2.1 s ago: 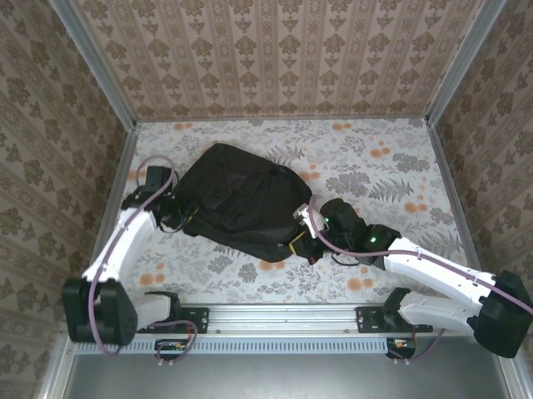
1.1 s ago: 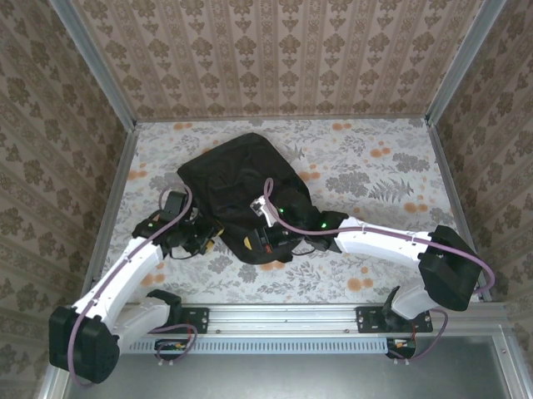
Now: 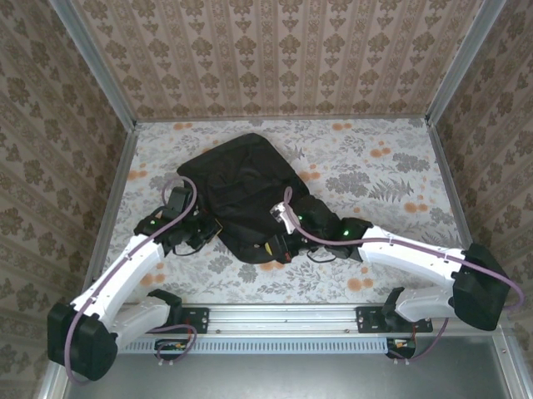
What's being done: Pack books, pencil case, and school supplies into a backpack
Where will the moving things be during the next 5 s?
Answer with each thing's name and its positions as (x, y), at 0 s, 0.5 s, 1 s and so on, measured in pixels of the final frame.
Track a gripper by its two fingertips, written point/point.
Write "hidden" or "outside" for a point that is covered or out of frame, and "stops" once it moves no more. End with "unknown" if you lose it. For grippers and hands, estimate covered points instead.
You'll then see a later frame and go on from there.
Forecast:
black backpack: (246, 196) (242, 196) (239, 196) (238, 198) (238, 198) (238, 198) (238, 198) (237, 198) (236, 197) (250, 195) (264, 194)
robot's left gripper: (202, 224)/(202, 224) (192, 226)/(192, 226) (189, 227)/(189, 227) (185, 225)/(185, 225) (185, 225)/(185, 225) (187, 225)/(187, 224) (187, 224)/(187, 224) (183, 225)/(183, 224) (183, 220)/(183, 219) (202, 188)/(203, 187) (187, 206)/(195, 197)
robot's right gripper: (268, 245)/(268, 245) (275, 241)/(276, 241) (277, 236)/(277, 236) (252, 242)/(252, 242) (259, 250)/(260, 250) (260, 255)/(265, 256) (264, 257)/(264, 257) (272, 251)/(272, 251) (259, 256)/(259, 255) (231, 249)/(232, 248) (228, 238)/(228, 237)

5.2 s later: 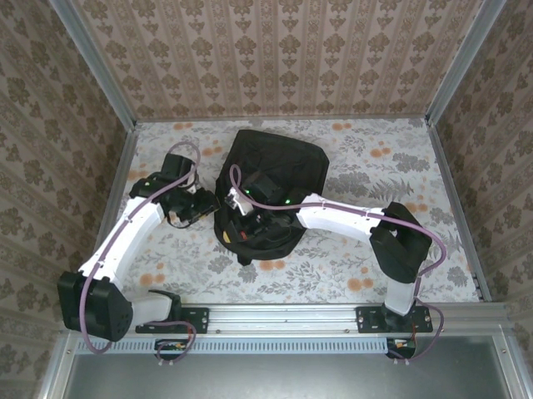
black backpack: (270, 193) (270, 193) (268, 194) (266, 194) (262, 194) (260, 194) (256, 193) (248, 191) (242, 189) stops
robot's left gripper: (192, 212)/(199, 203) (195, 222)/(202, 216) (197, 221)/(198, 221) (189, 220)/(189, 220) (184, 219)/(184, 219) (179, 219)/(179, 219) (176, 216)/(182, 211) (164, 215)/(177, 200) (176, 249)/(186, 233) (179, 237)/(186, 222) (182, 231)/(182, 231)
robot's right gripper: (226, 237)/(227, 237) (227, 237)/(227, 237) (228, 240)/(228, 240) (245, 253)/(246, 253) (270, 246)/(270, 246) (287, 241)/(287, 241) (283, 239)/(284, 239) (233, 238)/(234, 238) (224, 239)/(225, 239) (226, 241)/(226, 241) (231, 242)/(231, 242)

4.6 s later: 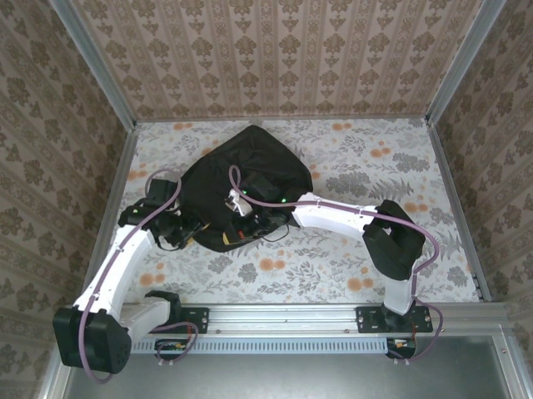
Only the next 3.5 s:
black backpack: (242, 189) (243, 189) (243, 189) (255, 199) (272, 208) (277, 211) stops
robot's left gripper: (179, 236)/(186, 222) (181, 231)/(182, 231) (181, 232)/(181, 232) (172, 229)/(190, 203) (176, 210)/(193, 185) (152, 187)/(176, 168) (143, 208)/(167, 192) (145, 203)/(169, 188)
robot's right gripper: (226, 241)/(226, 241) (234, 242)/(234, 242) (254, 230)/(254, 230) (277, 237)/(277, 237) (325, 232)/(325, 232) (331, 187)/(362, 188) (364, 181)/(396, 182) (366, 190)/(395, 193)

